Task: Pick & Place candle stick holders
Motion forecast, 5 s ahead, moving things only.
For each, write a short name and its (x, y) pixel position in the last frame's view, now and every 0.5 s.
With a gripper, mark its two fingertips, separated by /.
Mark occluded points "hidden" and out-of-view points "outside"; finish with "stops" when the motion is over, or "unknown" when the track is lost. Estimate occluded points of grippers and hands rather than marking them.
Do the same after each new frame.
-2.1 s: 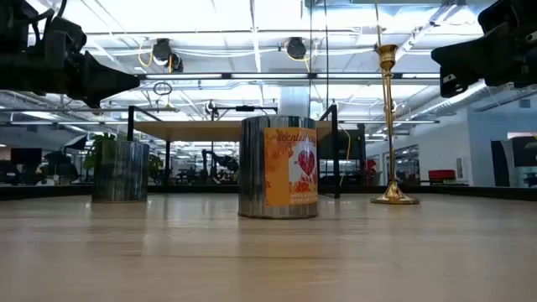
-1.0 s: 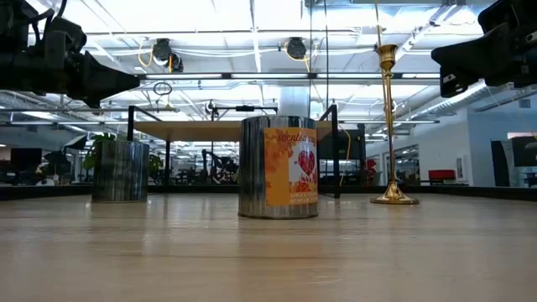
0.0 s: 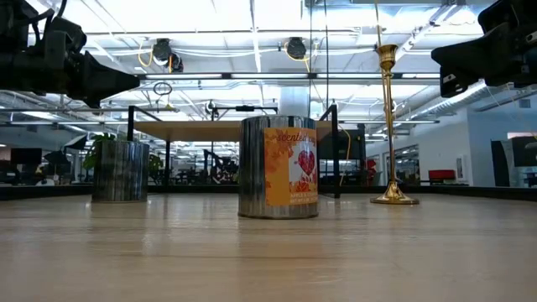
gold candlestick holder: (390, 125) (390, 125) (390, 125) (390, 125) (390, 125) (390, 125) (390, 125) (390, 125) (390, 125) (390, 125) (369, 104)
robot's left gripper: (139, 81)/(139, 80) (139, 82)/(139, 80) (139, 82)/(139, 80) (139, 81)/(139, 80) (139, 81)/(139, 80) (139, 82)/(139, 80) (137, 59)/(134, 53) (136, 48)/(130, 38) (132, 30)/(126, 21) stops
robot's right gripper: (435, 66)/(434, 66) (435, 66)/(434, 66) (435, 66)/(434, 66) (435, 66)/(434, 66) (434, 65)/(433, 65) (429, 56)/(426, 58) (412, 70)/(405, 79) (404, 83)/(399, 95) (389, 84)/(387, 97) (385, 98)/(385, 105) (378, 74)/(378, 75)

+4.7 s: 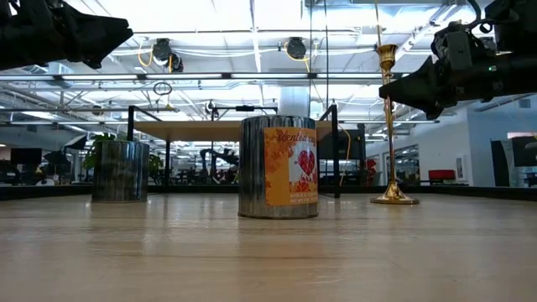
gold candlestick holder: (390, 125) (355, 90) (320, 56) (299, 43) (300, 64) (301, 85) stops
robot's right gripper: (385, 101)/(385, 102) (362, 40)/(362, 41) outside (294, 21)/(295, 22) (298, 69)/(298, 69) (297, 70)/(299, 71) (296, 69)/(300, 73) (297, 59)/(303, 65) (323, 53)/(329, 58) (415, 62)/(413, 73) outside/(533, 38)

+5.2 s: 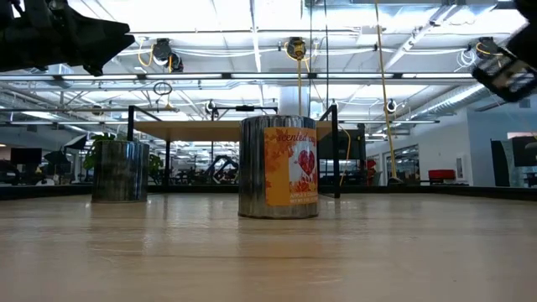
gold candlestick holder: hidden hidden hidden hidden (446, 29) (294, 10) (240, 23) (242, 45) (245, 67) (246, 76) (245, 78)
robot's right gripper: outside outside outside outside outside outside outside (233, 29)/(233, 29) (246, 50)/(247, 51) (247, 56)/(248, 57) (247, 57)/(248, 58)

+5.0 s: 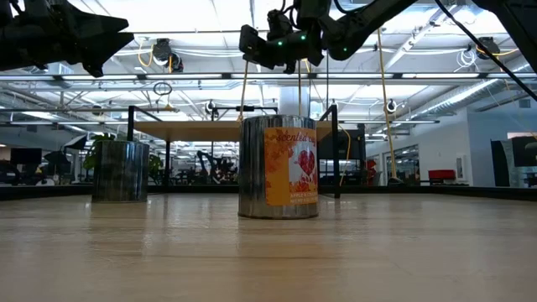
gold candlestick holder: (245, 78) (243, 82) (237, 85) stops
black candlestick holder: hidden hidden hidden hidden hidden hidden hidden hidden hidden (151, 21) (181, 13)
robot's left gripper: (133, 34)/(127, 23) (133, 35)/(127, 23) (133, 35)/(127, 24) (133, 35)/(127, 24) (126, 23)/(115, 14) (124, 52)/(107, 40) (65, 65)/(28, 49) outside outside (46, 8)/(42, 7) outside
robot's right gripper: (247, 57)/(248, 58) (245, 67)/(246, 67) (243, 69)/(247, 70) (239, 67)/(246, 70) (241, 43)/(246, 45) (258, 25)/(261, 28) (264, 14)/(267, 18) (263, 10)/(266, 14) (262, 5)/(265, 10) stops

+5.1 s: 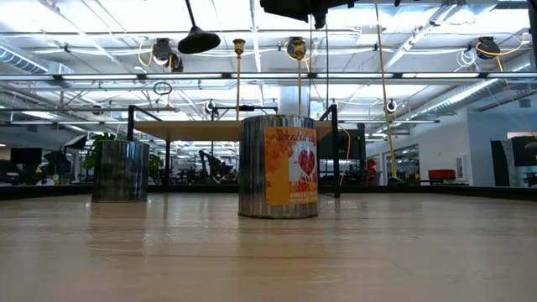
black candlestick holder: (190, 11) (186, 55) (183, 91) (181, 97) stops
robot's left gripper: outside (189, 51)/(189, 50) (186, 89)/(186, 89) (184, 97)/(185, 97) (182, 103)/(187, 101) (177, 94)/(183, 92) (146, 70)/(150, 66) (109, 86)/(113, 79) (104, 137)/(111, 133) (110, 137)/(117, 133) (96, 153)/(103, 150)
robot's right gripper: (262, 5)/(265, 10) (262, 5)/(265, 10) (262, 7)/(265, 11) (262, 7)/(265, 12) (263, 13)/(267, 18) (262, 12)/(268, 20) (262, 12)/(268, 21) (262, 11)/(268, 21) (262, 12)/(268, 21) (262, 14)/(268, 24) (266, 31)/(272, 39)

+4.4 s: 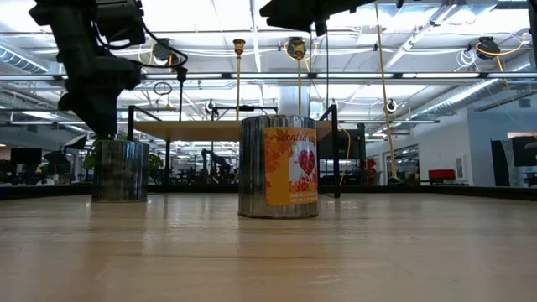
ribbed silver candle jar: (121, 171) (113, 170) (106, 170) (132, 127) (180, 56) (178, 77) (171, 99) stops
robot's left gripper: (109, 138)/(116, 133) (101, 147)/(107, 143) (106, 151)/(108, 150) (131, 133)/(131, 132) (171, 50)/(171, 50) (168, 63)/(168, 63) (158, 85)/(158, 85) (164, 96)/(165, 96) (165, 96)/(166, 96) (166, 95)/(170, 94) (160, 63)/(164, 61)
robot's right gripper: (262, 14)/(268, 23) (265, 25)/(271, 34) (267, 31)/(272, 39) (266, 30)/(272, 39) (266, 30)/(272, 38) (266, 30)/(272, 38) (266, 30)/(272, 38) (266, 30)/(272, 38) (266, 30)/(272, 38) (266, 27)/(270, 37) (272, 59)/(272, 73)

